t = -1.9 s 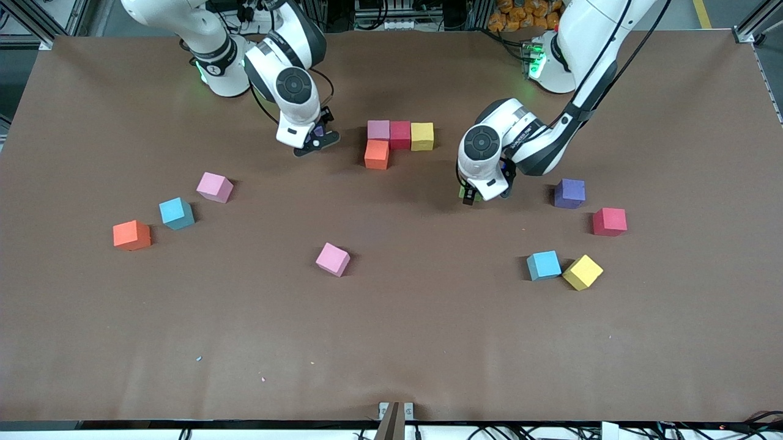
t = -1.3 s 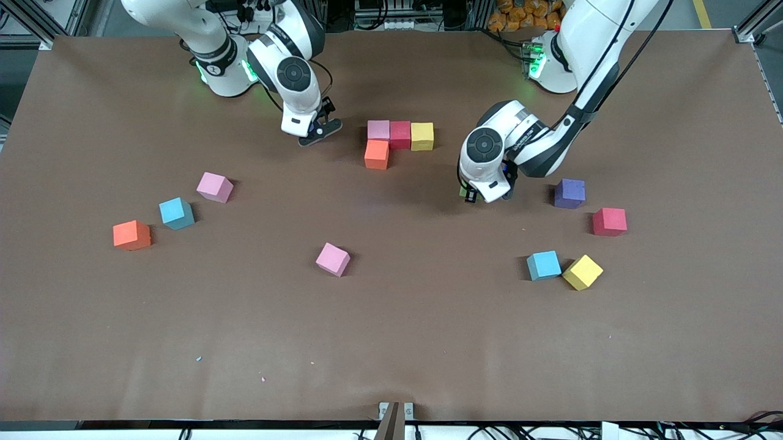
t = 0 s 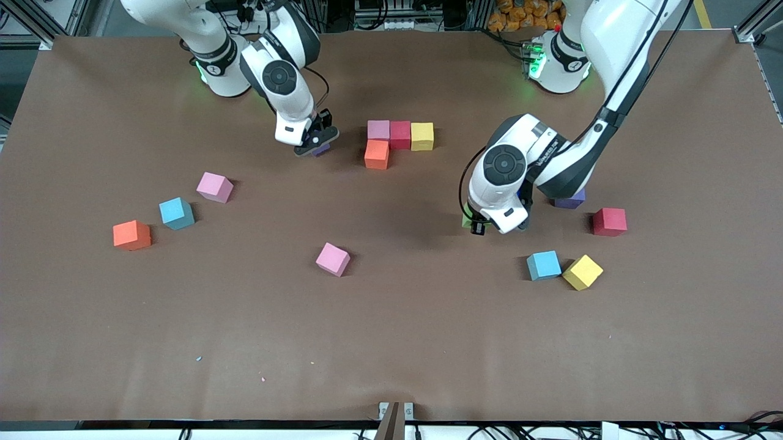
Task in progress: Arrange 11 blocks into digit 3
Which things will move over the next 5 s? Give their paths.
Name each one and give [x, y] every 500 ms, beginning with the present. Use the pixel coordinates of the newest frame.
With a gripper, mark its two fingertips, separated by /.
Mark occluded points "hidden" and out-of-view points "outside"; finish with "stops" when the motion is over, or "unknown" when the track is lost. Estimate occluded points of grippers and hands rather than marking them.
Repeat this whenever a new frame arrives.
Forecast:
purple block: [319, 144] [328, 163] [336, 182] [352, 198] [368, 197] [371, 190] [371, 186] [372, 183] stops
robot's right gripper: [305, 142]/[320, 133] [302, 153]/[318, 146] [316, 169]/[334, 167] [342, 196]/[360, 197] [360, 190]/[377, 191] [363, 181]/[380, 182] [360, 179]/[377, 180] [364, 174]/[381, 175] stops

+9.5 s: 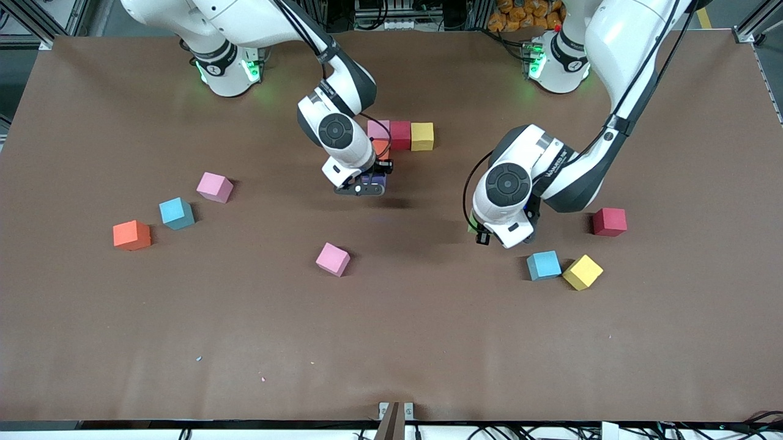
green block: [478, 224] [478, 224] [478, 224] [477, 223] [477, 222] [474, 220] [470, 218] [466, 216] [450, 206] [433, 194] [416, 183]
robot's left gripper: [482, 231]/[485, 211] [482, 231]/[485, 211] [482, 231]/[485, 211] [481, 231]/[484, 211] [480, 230]/[484, 211] [480, 230]/[482, 210] [472, 227]/[475, 207] [465, 223]/[466, 203] [461, 221]/[463, 202] [445, 213]/[445, 194] [416, 190]/[415, 172]
robot's right gripper: [365, 174]/[382, 174] [365, 174]/[382, 174] [357, 173]/[384, 173] [356, 175]/[385, 176] [350, 184]/[381, 185] [325, 210]/[357, 214] [309, 236]/[339, 246] [313, 255]/[341, 270] [320, 254]/[346, 270] [322, 262]/[341, 271] [314, 268]/[335, 275]

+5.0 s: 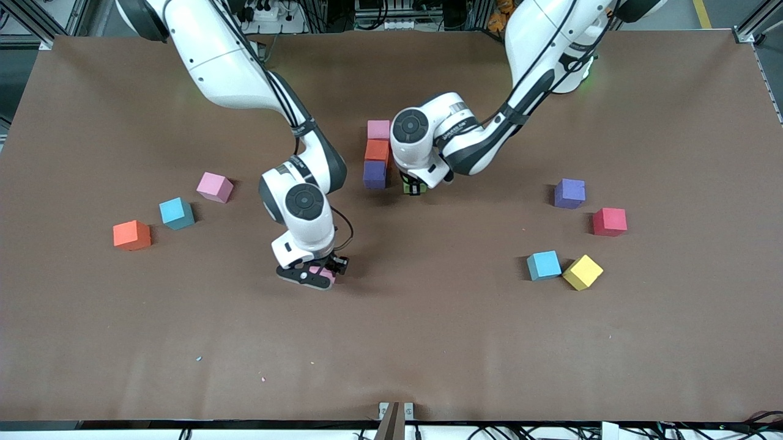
green block: [415, 182] [408, 179] [403, 178] [400, 179] stops
pink block: [323, 270] [313, 273] [307, 273] [306, 273] [306, 272] [307, 270] stops
robot's left gripper: [415, 189]/[414, 171] [410, 187]/[409, 171] [403, 185]/[404, 169] [398, 187]/[399, 171] [400, 188]/[401, 172] [399, 188]/[400, 172] [399, 188]/[400, 172] [396, 185]/[396, 169] [395, 184]/[396, 168] [395, 188]/[397, 161] [395, 188]/[397, 161]
robot's right gripper: [312, 269]/[333, 275] [300, 271]/[320, 274] [295, 271]/[316, 273] stops

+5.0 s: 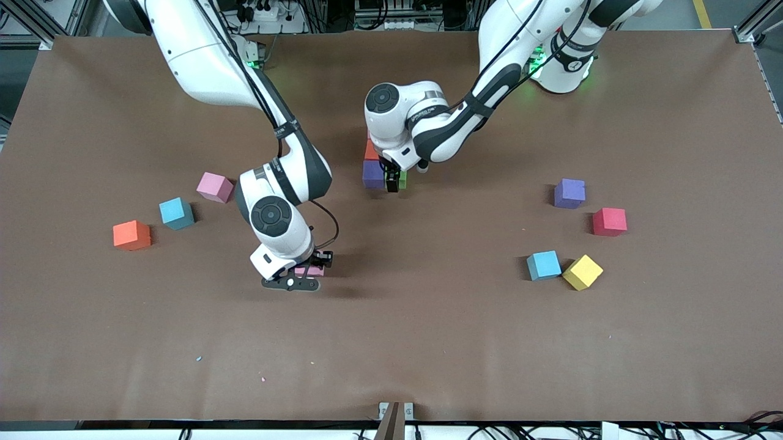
pink block: [311, 266] [320, 258] [330, 249] [340, 240] [356, 226] [372, 211] [372, 204] stops
robot's left gripper: [395, 188]/[397, 161] [395, 184]/[397, 156] [412, 189]/[413, 159] [450, 218]/[456, 186] [491, 241]/[507, 212] [536, 252]/[564, 232] [541, 257]/[572, 243] [539, 262]/[571, 251] [539, 263]/[570, 252] [535, 266]/[565, 255] [531, 268]/[562, 257]
robot's right gripper: [298, 266]/[319, 267] [299, 262]/[320, 263] [304, 256]/[325, 257] [326, 240]/[347, 242] [354, 222]/[374, 225] [362, 213]/[381, 215] [361, 206]/[380, 208] stops

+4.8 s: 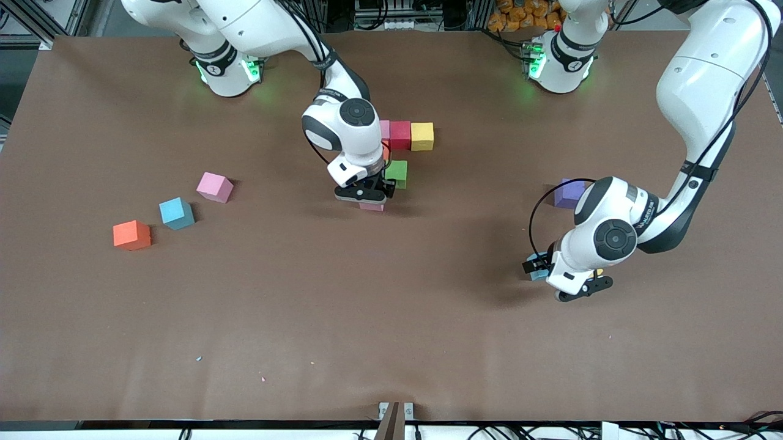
light blue block: [543, 265] [543, 265] [543, 265] [543, 265] [543, 265] [543, 265] [543, 267] [526, 258] [497, 238] [475, 218] [454, 197]
robot's left gripper: [532, 267]/[562, 256] [531, 268]/[561, 257] [531, 268]/[561, 258] [535, 271]/[565, 260] [534, 271]/[564, 260] [534, 270]/[560, 261] [538, 270]/[556, 263] [526, 267]/[541, 255] [487, 241]/[496, 224] [461, 216]/[463, 197] [444, 197]/[443, 179]
robot's right gripper: [361, 200]/[380, 202] [362, 199]/[381, 201] [363, 198]/[381, 201] [356, 195]/[386, 199] [355, 201]/[385, 205] [335, 209]/[368, 211] [292, 213]/[326, 208] [237, 208]/[267, 191] [188, 207]/[209, 181] [201, 195]/[217, 169] [206, 199]/[220, 172]

